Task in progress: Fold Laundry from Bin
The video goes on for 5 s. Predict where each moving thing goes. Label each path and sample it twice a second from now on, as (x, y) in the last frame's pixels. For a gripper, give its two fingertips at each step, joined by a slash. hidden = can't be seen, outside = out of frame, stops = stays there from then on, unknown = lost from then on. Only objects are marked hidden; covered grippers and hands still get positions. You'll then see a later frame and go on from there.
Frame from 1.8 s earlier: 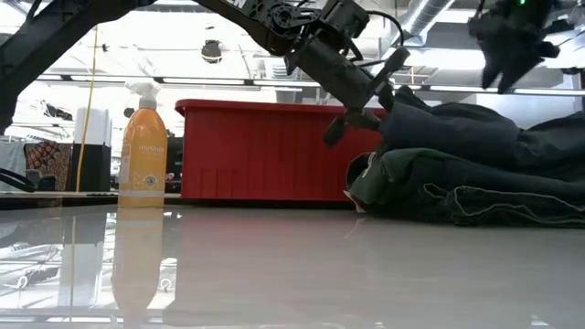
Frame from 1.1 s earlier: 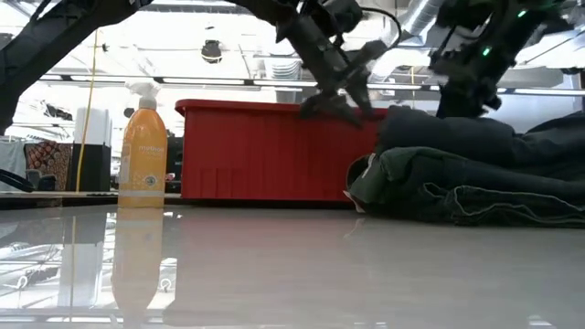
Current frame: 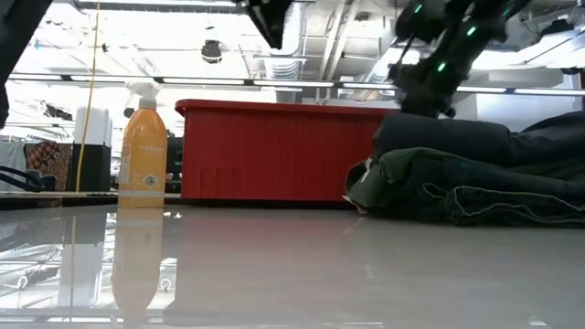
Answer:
black pants: hidden hidden hidden hidden hidden hidden hidden hidden (265, 114) (284, 61) (389, 48)
left gripper: (273, 48)/(281, 48) (229, 57)/(236, 56) (235, 54)/(241, 47) (241, 51)/(247, 38) outside outside (203, 36)/(212, 28) (202, 38)/(210, 30) (201, 40)/(209, 32) (198, 26)/(203, 18) (185, 20)/(189, 8)
right gripper: (399, 131)/(409, 135) (386, 139)/(396, 142) (405, 124)/(413, 127) (424, 109)/(431, 112) (356, 17)/(360, 20) (296, 90)/(306, 96) outside outside (262, 70)/(269, 76) outside outside

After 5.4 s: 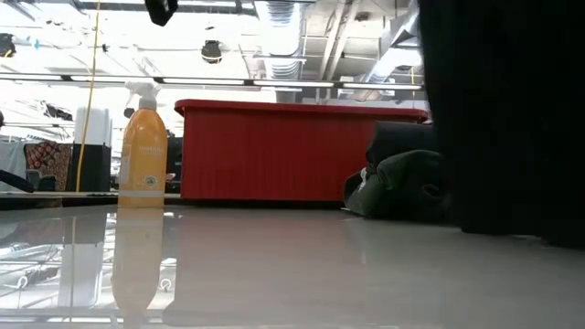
black pants: (514, 110) (456, 126) (398, 142) (351, 155) (346, 155) (340, 155) (308, 160) (257, 168) (247, 175) (263, 165) (291, 142)
right gripper: outside outside outside outside outside outside outside (393, 28)/(402, 31) (446, 121)/(456, 125) outside outside

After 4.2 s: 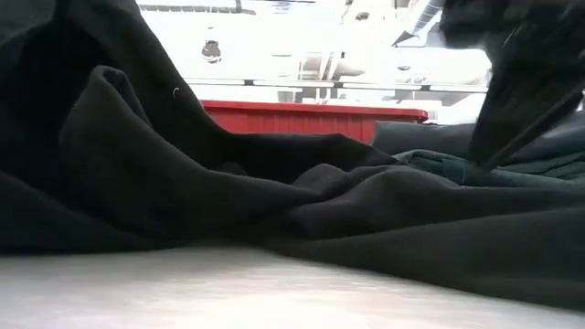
black pants: (247, 178) (275, 155) (302, 133) (320, 118) (303, 137) (297, 154) (297, 160) (297, 160) (296, 163) (293, 167) (292, 151)

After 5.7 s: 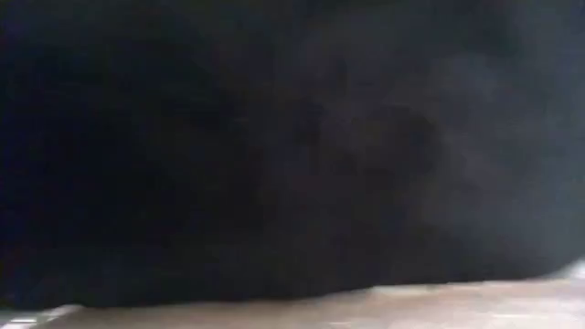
black pants: (292, 146) (288, 136) (276, 89) hidden hidden hidden (292, 164) stops

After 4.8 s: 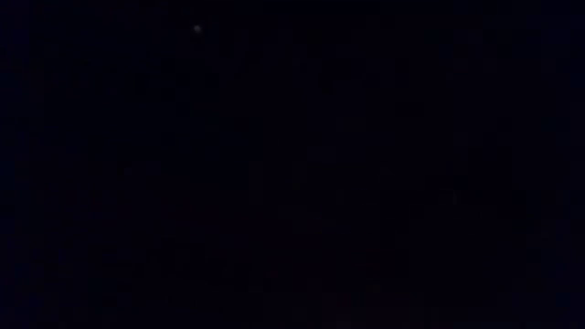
black pants: (292, 164) (292, 164) (292, 164) (292, 164) (292, 164) (292, 164) (292, 164) (292, 164) (289, 135) (281, 136) (273, 147)

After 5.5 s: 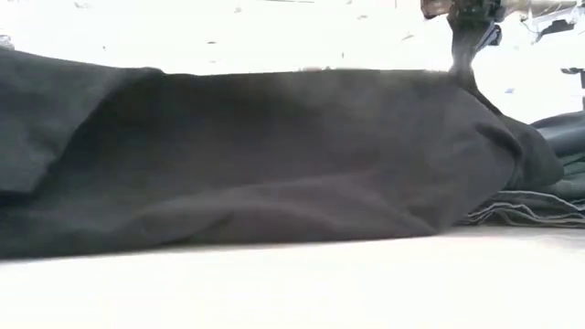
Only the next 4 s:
black pants: (265, 157) (270, 175) (279, 187) (279, 187) (279, 187) (279, 187) (279, 187) (283, 193) (283, 193)
right gripper: (455, 73)/(463, 75) (440, 114)/(447, 114) (423, 69)/(434, 79) outside (466, 17)/(476, 22) (468, 27)/(481, 33) (473, 28)/(485, 34) (459, 37)/(470, 44) (469, 27)/(482, 31)

